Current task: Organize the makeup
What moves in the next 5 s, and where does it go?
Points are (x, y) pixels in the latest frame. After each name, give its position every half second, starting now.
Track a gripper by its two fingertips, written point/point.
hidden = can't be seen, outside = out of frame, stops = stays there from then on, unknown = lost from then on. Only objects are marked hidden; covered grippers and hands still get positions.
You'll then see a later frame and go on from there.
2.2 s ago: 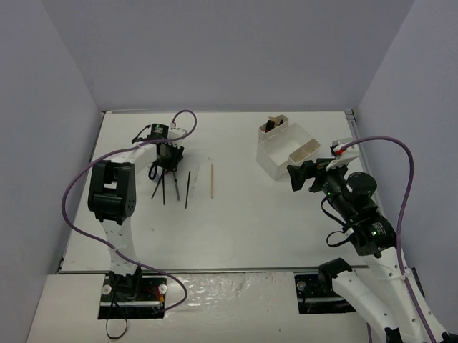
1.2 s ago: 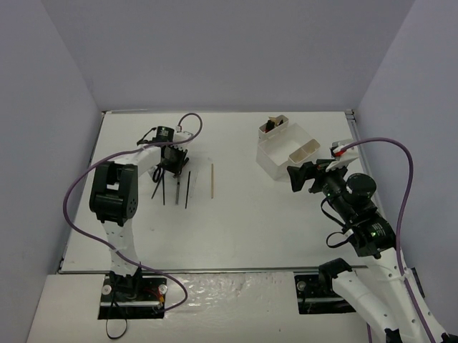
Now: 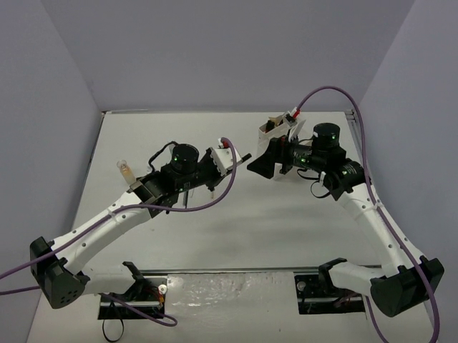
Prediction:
red lip gloss with black cap: (238, 162) hidden hidden hidden hidden hidden (253, 136) (261, 123) (267, 127) stops
robot's left gripper: (231, 167)/(232, 170) (234, 164)/(235, 167) (234, 163)/(235, 167) (234, 164)/(236, 168) (235, 165)/(237, 168) (235, 165)/(237, 169) (212, 153)/(231, 176) (145, 170)/(173, 179) (144, 179)/(171, 187) stops
robot's right gripper: (248, 166)/(262, 157) (235, 169)/(245, 161) (237, 165)/(244, 161) (239, 160)/(245, 156) (240, 159)/(245, 155) (242, 157)/(244, 156) (252, 138)/(255, 137) (262, 119)/(265, 118) (265, 120)/(269, 120) (267, 115)/(271, 114) (266, 122)/(270, 121)

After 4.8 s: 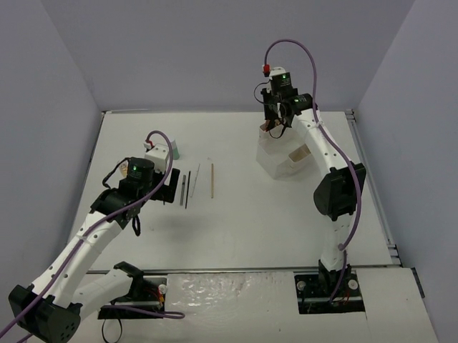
robot's left gripper: (144, 180)/(171, 187) (145, 180)/(172, 188) (146, 181)/(173, 189) (147, 183)/(173, 190) (133, 182)/(161, 183) (105, 177)/(130, 166) (111, 172)/(131, 164) (119, 169)/(128, 166) (112, 155)/(121, 152) (211, 151)/(220, 154) (239, 175)/(246, 179)
robot's right gripper: (267, 115)/(270, 115) (266, 123)/(269, 122) (265, 124)/(273, 123) (263, 124)/(286, 121) (275, 141)/(303, 136) (282, 161)/(309, 155) (280, 163)/(307, 157) (280, 163)/(307, 157) (282, 163)/(309, 157) (282, 166)/(309, 160) (283, 169)/(310, 164)

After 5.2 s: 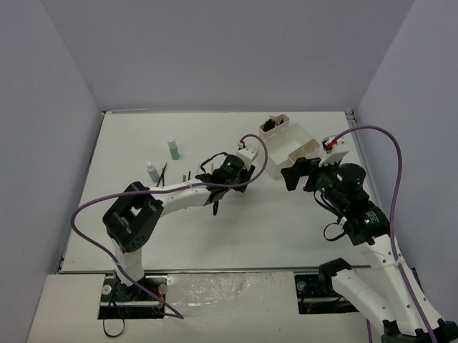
beige foundation bottle: hidden hidden (241, 182) (241, 182) (241, 182) (241, 182) (250, 154) hidden (296, 131) (294, 134) (294, 138)
robot's left gripper: (240, 176)/(247, 180) (233, 172)/(253, 183) (200, 148)/(227, 155) (120, 173)/(153, 172) (109, 195)/(141, 193) stops
robot's right gripper: (283, 169)/(309, 164) (281, 170)/(308, 166) (270, 160)/(295, 155) (239, 178)/(261, 167) (232, 183)/(250, 173) (238, 182)/(246, 178) (246, 158)/(255, 155) (289, 115)/(298, 115) (290, 132)/(298, 132) (290, 135)/(298, 135) (293, 137)/(301, 137)

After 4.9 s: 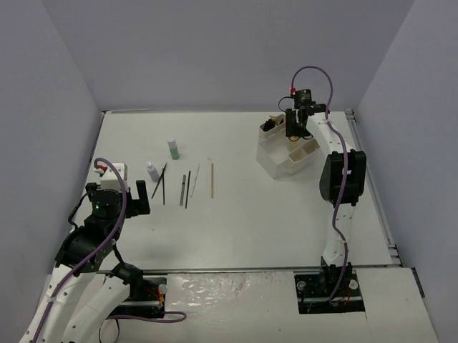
small white bottle: (152, 171) (152, 171) (152, 171) (152, 171) (152, 171) (152, 171) (156, 171) (216, 169) (233, 179) (233, 187) (232, 189)
tapered black makeup brush: (159, 181) (159, 181) (159, 181) (159, 181) (159, 181) (159, 181) (158, 181) (147, 179) (138, 178) (132, 178) (132, 178)
robot's left gripper: (112, 195)/(144, 194) (112, 195)/(144, 194) (113, 195)/(144, 194) (122, 192)/(153, 192) (135, 171)/(161, 169) (144, 170)/(161, 167) (150, 170)/(157, 168) (205, 146)/(213, 148) (229, 175)/(236, 178) (230, 185)/(237, 188) (229, 183)/(239, 188)
robot's right gripper: (291, 137)/(299, 137) (293, 137)/(301, 137) (288, 136)/(307, 136) (294, 111)/(321, 112) (302, 143)/(331, 143) (300, 151)/(330, 149) (302, 152)/(332, 150) (301, 153)/(331, 151) (298, 158)/(327, 155) (296, 160)/(325, 157) (295, 161)/(323, 158)

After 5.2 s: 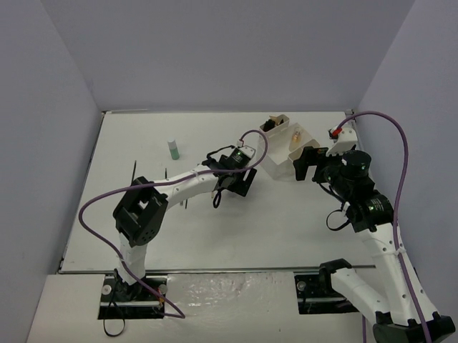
small white bottle: (232, 189) (232, 189) (232, 189) (232, 189) (232, 188) (233, 185) hidden (285, 143) stops
robot's left gripper: (225, 182)/(242, 190) (201, 153)/(227, 160) (122, 167)/(154, 165) (111, 184)/(143, 182) (109, 184)/(142, 181) (109, 184)/(142, 181) (111, 184)/(143, 182) stops
robot's right gripper: (294, 162)/(323, 159) (275, 168)/(301, 161) (233, 188)/(255, 175) (224, 185)/(241, 176) (228, 187)/(236, 183) (237, 174)/(243, 171) (281, 127)/(288, 127) (281, 141)/(288, 141) stops

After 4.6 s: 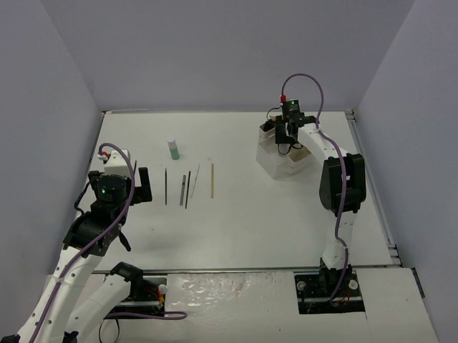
robot's left gripper: (113, 184)/(144, 182) (115, 184)/(146, 183) (137, 178)/(165, 179) (160, 150)/(185, 150) (164, 149)/(184, 147) (172, 147)/(179, 146) (175, 139)/(181, 139) (235, 162)/(241, 165) (245, 184)/(251, 188) (241, 184)/(255, 191) (225, 167)/(250, 177)
robot's right gripper: (281, 142)/(289, 142) (278, 141)/(293, 140) (287, 118)/(315, 118) (297, 145)/(327, 145) (300, 152)/(330, 151) (300, 153)/(330, 152) (300, 153)/(330, 152) (295, 159)/(323, 157) (293, 164)/(321, 162) (293, 165)/(321, 162) (283, 161)/(311, 157)

